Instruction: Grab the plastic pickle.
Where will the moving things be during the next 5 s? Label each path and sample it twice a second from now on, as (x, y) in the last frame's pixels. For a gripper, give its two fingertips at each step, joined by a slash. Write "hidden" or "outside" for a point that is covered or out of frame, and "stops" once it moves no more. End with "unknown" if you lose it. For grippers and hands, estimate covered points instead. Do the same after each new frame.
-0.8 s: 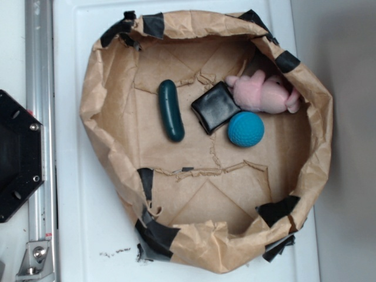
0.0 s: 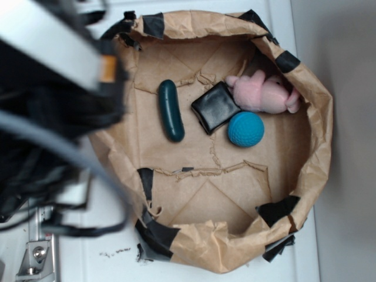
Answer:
dark green plastic pickle: (171, 110) (171, 110) (171, 110) (171, 110) (171, 110) (169, 118) (171, 130) (175, 137) (175, 140) (178, 139) (180, 138)
black robot gripper: (44, 132)/(106, 100) (126, 121)/(174, 104) (140, 118)/(186, 103) (146, 118)/(191, 104) (150, 117)/(192, 106) (150, 119)/(183, 111) (154, 127)/(182, 121) (157, 133)/(188, 127) (152, 132)/(189, 126) (153, 143)/(181, 117) (164, 154)/(174, 107)

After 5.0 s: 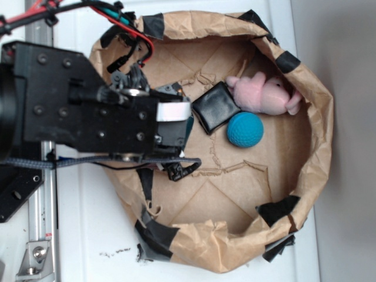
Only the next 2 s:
dark green plastic pickle: (180, 138) hidden (194, 140) (196, 138) (203, 127)
black square block: (216, 107) (217, 107) (224, 105) stops
blue dimpled ball: (246, 129) (247, 129) (254, 125) stops
pink plush toy: (263, 94) (264, 93) (269, 90) stops
black robot gripper: (164, 154)/(174, 107) (182, 159)/(168, 115) (184, 160)/(171, 123) (184, 155)/(174, 133) (187, 143)/(178, 122)

